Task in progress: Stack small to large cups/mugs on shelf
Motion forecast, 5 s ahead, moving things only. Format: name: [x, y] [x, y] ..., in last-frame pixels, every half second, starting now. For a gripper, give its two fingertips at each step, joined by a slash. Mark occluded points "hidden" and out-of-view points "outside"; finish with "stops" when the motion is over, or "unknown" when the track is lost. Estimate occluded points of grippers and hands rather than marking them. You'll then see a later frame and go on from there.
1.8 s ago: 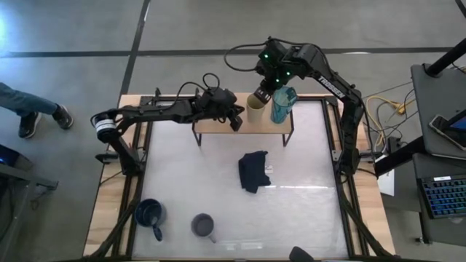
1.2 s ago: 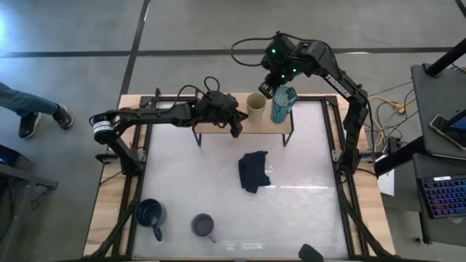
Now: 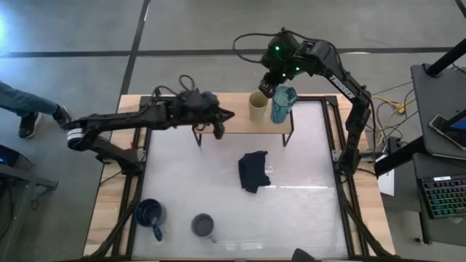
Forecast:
robot's left gripper: [233, 113]/[233, 113] [215, 131]/[215, 131] [204, 138]/[204, 140] [199, 149]/[199, 152] [193, 155]/[193, 158] [192, 169]/[191, 171] [184, 181]/[183, 183] [176, 197]/[175, 199] [175, 214]/[174, 217] [180, 221]/[179, 224] [165, 219]/[162, 222]
robot's right gripper: [261, 82]/[262, 82] [250, 95]/[251, 94] [245, 118]/[246, 117] [241, 130]/[241, 129] [240, 148]/[241, 147] [247, 181]/[249, 179] [236, 197]/[239, 192] [233, 203]/[235, 197] [219, 211]/[221, 205] [213, 211]/[215, 206] [213, 203]/[215, 199]

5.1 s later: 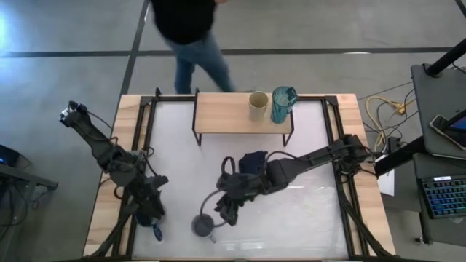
lavender mug: [203, 226] [203, 226] [204, 227] [212, 227] [233, 222] stops
robot's left gripper: [162, 216]/[160, 219] [172, 211]/[170, 213] [185, 222]/[184, 225] [201, 229]/[200, 232] [222, 214]/[222, 217] [205, 209]/[204, 212] [192, 195]/[191, 197] stops
robot's right gripper: [214, 208]/[216, 204] [222, 214]/[225, 209] [220, 214]/[222, 210] [223, 209]/[225, 204] [252, 208]/[254, 204] [244, 211]/[250, 205] [237, 215]/[244, 209] [236, 216]/[242, 210] [242, 215]/[247, 210] [238, 211]/[239, 210] [237, 210]/[238, 208]

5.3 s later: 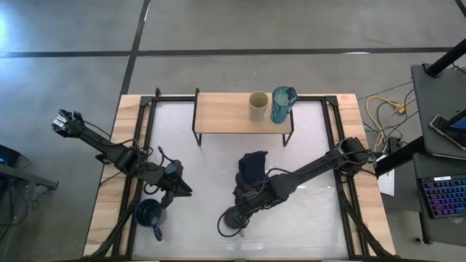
lavender mug: [234, 218] [236, 221] [235, 214] [229, 196] [223, 177] stops
robot's left gripper: [192, 192]/[192, 195] [192, 192]/[192, 195] [191, 192]/[191, 194] [191, 192]/[191, 194] [191, 191]/[191, 194] [192, 190]/[192, 193] [203, 184]/[204, 186] [207, 187]/[209, 188] [209, 181]/[211, 182] [210, 174]/[212, 176] [207, 176]/[209, 177]
robot's right gripper: [239, 211]/[240, 209] [237, 212]/[240, 208] [237, 210]/[237, 210] [227, 185]/[228, 184] [226, 164]/[226, 164] [223, 167]/[226, 165] [219, 163]/[224, 160] [234, 165]/[236, 164] [231, 170]/[231, 170] [231, 175]/[231, 175] [236, 167]/[236, 167]

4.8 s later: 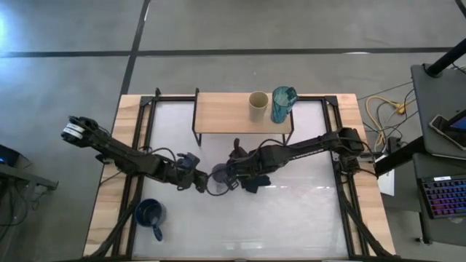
lavender mug: [221, 174] [222, 175] [222, 175] [222, 175] [222, 175] [222, 175] [221, 175] [221, 158] [221, 141] [225, 131] [228, 120]
robot's left gripper: [208, 175]/[210, 176] [209, 173]/[210, 174] [205, 159]/[206, 160] [210, 168]/[213, 171] [214, 167]/[219, 170] [210, 170]/[215, 172] [213, 170]/[215, 171] [216, 170]/[216, 170] [212, 133]/[212, 133] [209, 104]/[209, 104] [222, 100]/[222, 100]
robot's right gripper: [234, 173]/[235, 172] [235, 167]/[238, 165] [243, 162]/[250, 157] [267, 152]/[276, 147] [277, 153]/[287, 148] stops

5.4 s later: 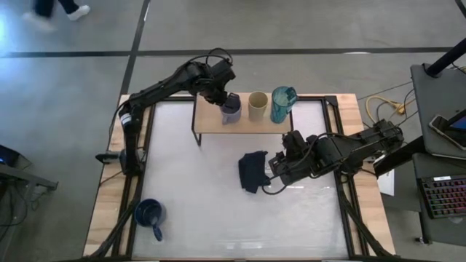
robot's left gripper: [222, 101]/[222, 101] [223, 100]/[223, 100] [224, 100]/[225, 100] [224, 101]/[225, 101] [225, 102]/[226, 102] [223, 102]/[224, 102] [226, 103]/[227, 103] [226, 103]/[227, 104] [224, 103]/[230, 104] [213, 101]/[219, 103] [214, 110]/[214, 110]

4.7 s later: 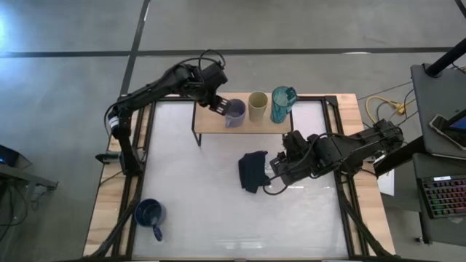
robot's left gripper: [213, 103]/[217, 105] [215, 114]/[215, 114] [218, 114]/[218, 115] [210, 109]/[211, 109] [214, 119]/[215, 120] [221, 124]/[221, 124] [227, 122]/[227, 123] [230, 122]/[230, 123] [231, 124]/[231, 124] [230, 121]/[230, 121] [230, 120]/[230, 120]
robot's right gripper: [279, 153]/[288, 148] [279, 153]/[288, 148] [262, 164]/[268, 159] [247, 153]/[247, 153] [238, 135]/[238, 135] [238, 120]/[238, 120] [239, 119]/[239, 119] [239, 119]/[239, 119] [239, 118]/[239, 118] [238, 121]/[238, 121] [236, 127]/[236, 127]

